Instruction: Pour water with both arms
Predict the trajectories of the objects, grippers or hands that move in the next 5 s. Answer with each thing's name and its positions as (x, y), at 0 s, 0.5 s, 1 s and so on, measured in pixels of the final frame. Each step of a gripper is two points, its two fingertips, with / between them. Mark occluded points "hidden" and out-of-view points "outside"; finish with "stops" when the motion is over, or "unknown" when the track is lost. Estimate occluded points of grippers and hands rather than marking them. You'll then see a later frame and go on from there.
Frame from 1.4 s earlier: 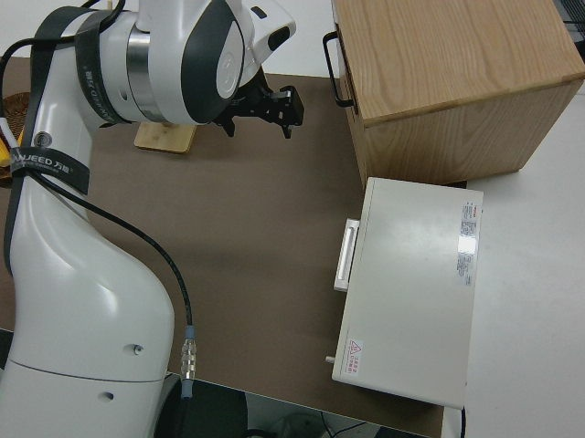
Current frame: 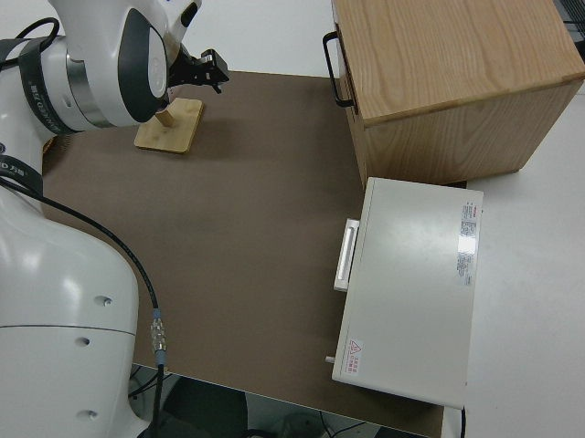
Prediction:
robot's right gripper: (200, 75)/(155, 94) (181, 65)/(147, 95) (170, 65)/(146, 100) (166, 70)/(144, 105) (168, 67)/(148, 101) (169, 72)/(154, 100) (169, 75)/(158, 96) (170, 79)/(162, 91) (168, 80)/(161, 90) (167, 82)/(162, 88) (168, 81)/(165, 84)

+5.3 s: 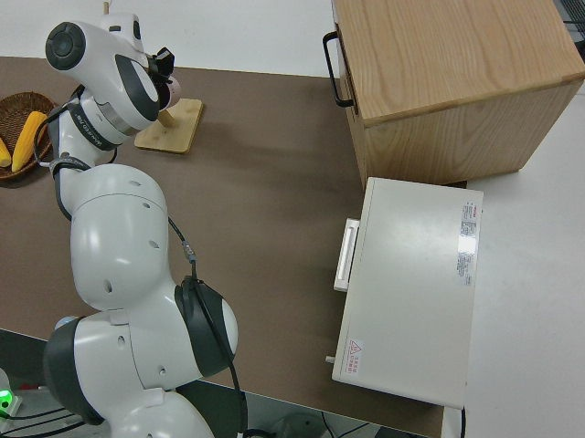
pink mug: (160, 90) (160, 90) (160, 90) (160, 90) (160, 89) (162, 88) (175, 89) (199, 93) (211, 104) (201, 125) (124, 140)
robot's right gripper: (168, 80)/(167, 82) (168, 80)/(167, 82) (168, 80)/(167, 82) (166, 79)/(165, 80) (167, 78)/(166, 79) (169, 78)/(168, 79) (178, 77)/(176, 79) (207, 78)/(205, 80) (227, 96)/(225, 97) (208, 128)/(205, 128) (134, 148)/(132, 147)

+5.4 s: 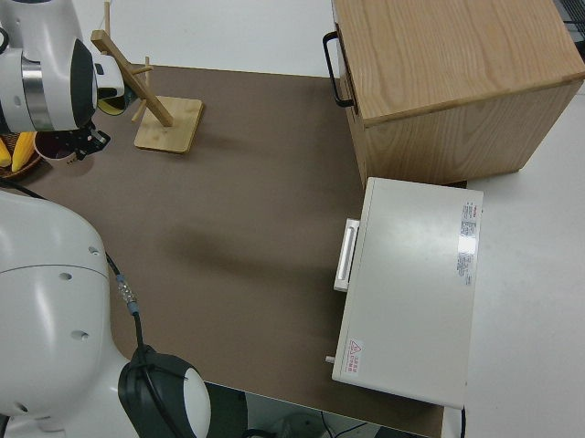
pink mug: (62, 152) (32, 157) (31, 168) (38, 180) (45, 193) (45, 193) (45, 193) (45, 193) hidden hidden hidden
robot's right gripper: (84, 156)/(82, 155) (40, 162)/(38, 161) (39, 173)/(37, 172) (46, 199)/(44, 197) (51, 205)/(49, 203) (64, 205)/(39, 189) (73, 186)/(43, 170) (130, 143)/(91, 139) (200, 141)/(159, 144) (250, 131)/(205, 137) (287, 139)/(238, 140)

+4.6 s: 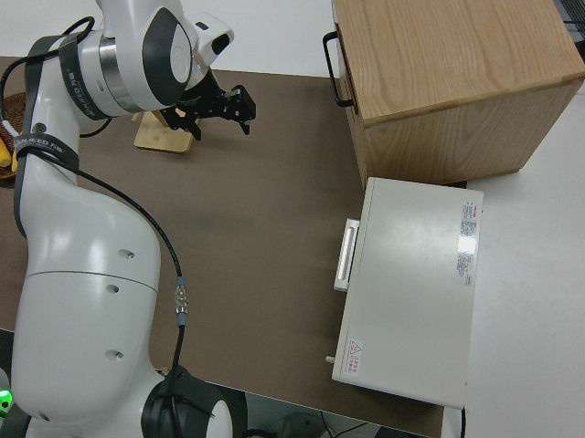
robot's left gripper: outside outside (9, 212)/outside (9, 214)/outside (12, 214)/outside (10, 214)/outside (7, 222)/outside stops
robot's right gripper: (255, 132)/(209, 137) (289, 140)/(240, 140) (284, 140)/(234, 139) (268, 131)/(217, 132) stops

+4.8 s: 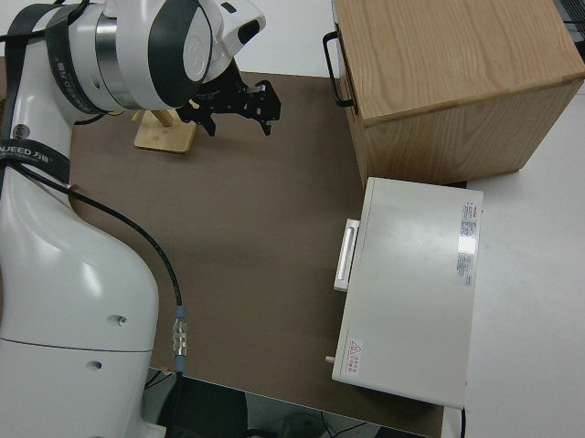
robot's left gripper: (7, 225)/outside (3, 223)/outside outside outside outside (4, 214)/outside (2, 216)/outside (2, 219)/outside outside outside outside

